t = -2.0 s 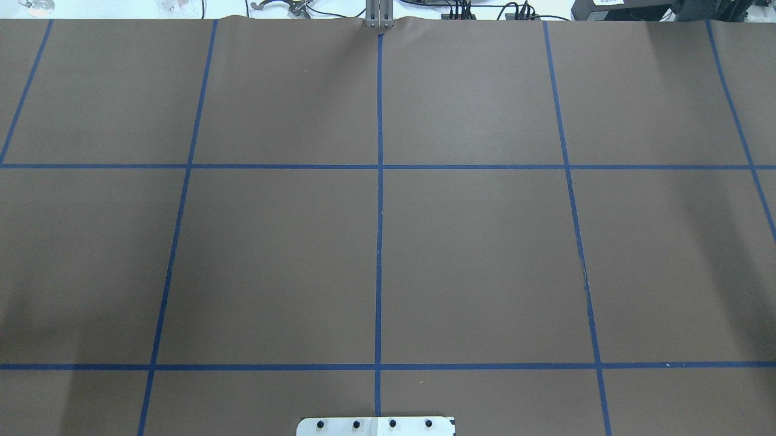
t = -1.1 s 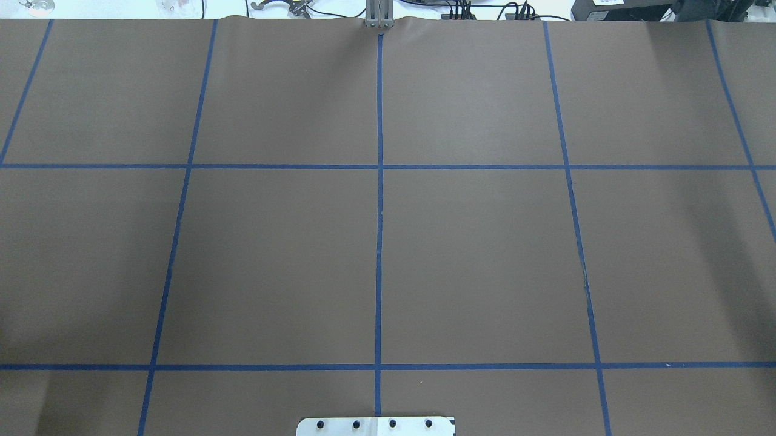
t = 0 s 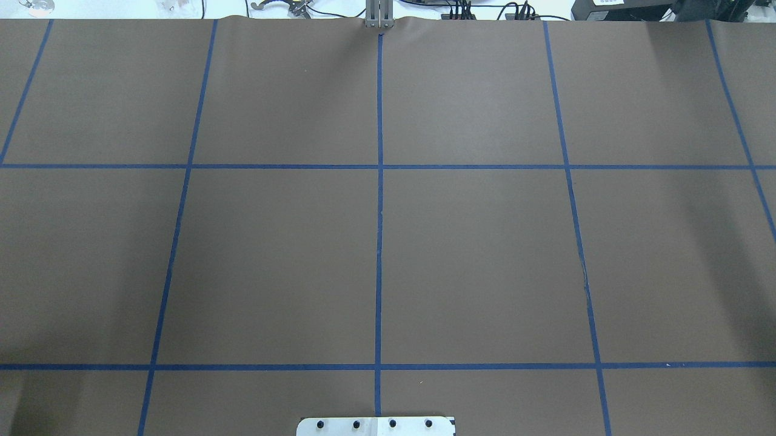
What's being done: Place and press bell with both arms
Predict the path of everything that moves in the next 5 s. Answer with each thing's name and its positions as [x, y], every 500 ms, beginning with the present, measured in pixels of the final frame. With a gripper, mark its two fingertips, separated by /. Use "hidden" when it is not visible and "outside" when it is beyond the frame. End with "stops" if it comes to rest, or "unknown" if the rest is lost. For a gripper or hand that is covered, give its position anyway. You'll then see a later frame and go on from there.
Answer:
light blue bell: hidden hidden hidden hidden hidden hidden hidden hidden hidden [283, 146] [337, 151]
robot's left gripper: outside outside outside outside outside outside outside [71, 193]/[109, 177] [195, 153]/[231, 147] [279, 140]/[311, 140] [329, 139]/[358, 140]

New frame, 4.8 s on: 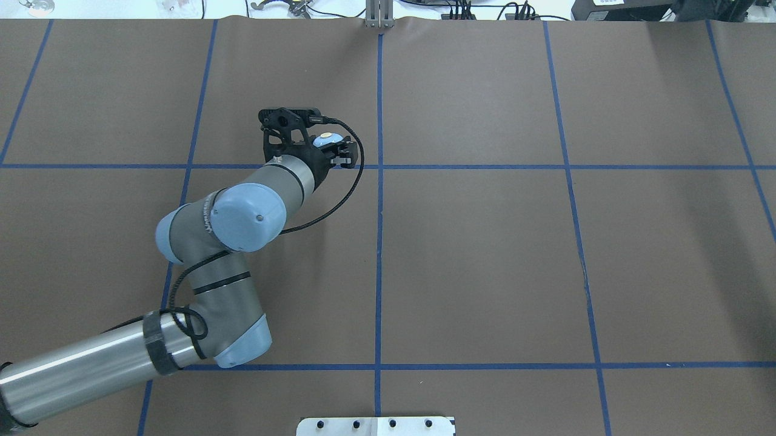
light blue bell: [327, 147] [355, 158] [371, 168] [376, 173] [376, 180] stops
robot's left gripper: [316, 139]/[346, 140] [345, 148]/[374, 150] [360, 157]/[388, 159] [366, 159]/[395, 161] [364, 162]/[404, 164] [381, 138]/[425, 140] [345, 99]/[388, 98] [262, 92]/[304, 92] [157, 90]/[199, 94] [36, 100]/[83, 110] outside/[19, 129]
robot's right gripper: outside outside outside outside outside outside outside outside [618, 120]/[662, 115] [503, 130]/[549, 127] [413, 134]/[460, 136]

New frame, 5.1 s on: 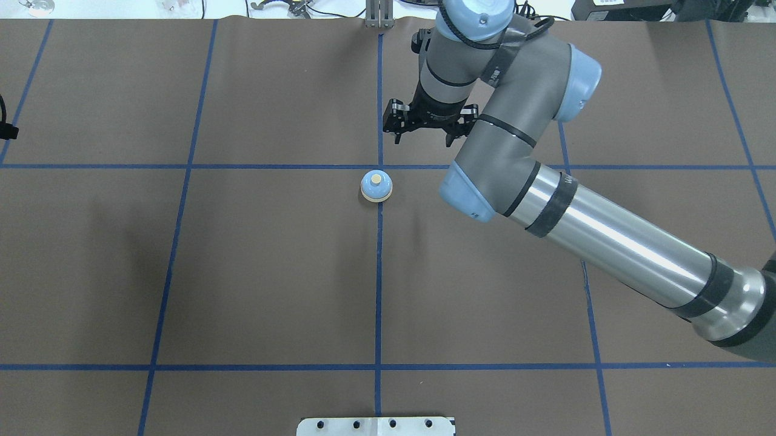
robot's left gripper: outside/[13, 133] outside/[5, 136] outside/[3, 136] outside/[3, 136] outside/[3, 136] outside/[2, 137] outside/[2, 137] outside outside outside outside
robot's right gripper: [398, 134]/[445, 136] [359, 150]/[404, 150] [359, 159]/[392, 159] [374, 168]/[374, 168] [375, 170]/[375, 170] [377, 174]/[377, 174] [372, 167]/[372, 167] [387, 141]/[400, 142] [533, 117]/[580, 112] [741, 128]/outside outside

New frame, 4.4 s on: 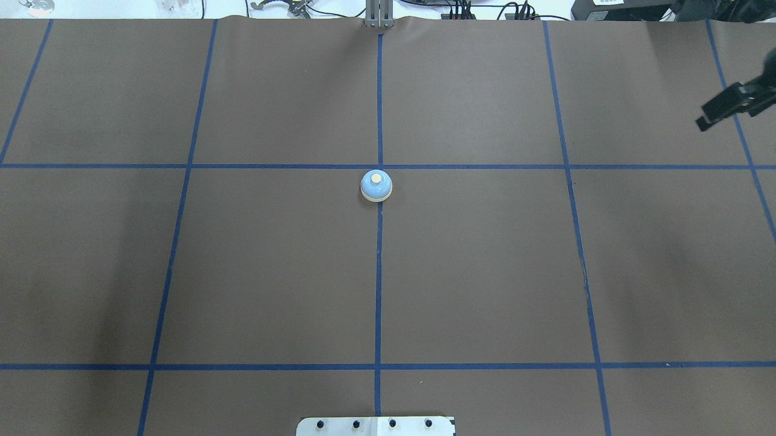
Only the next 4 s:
robot's right gripper: [704, 121]/[751, 107] outside outside outside outside stops

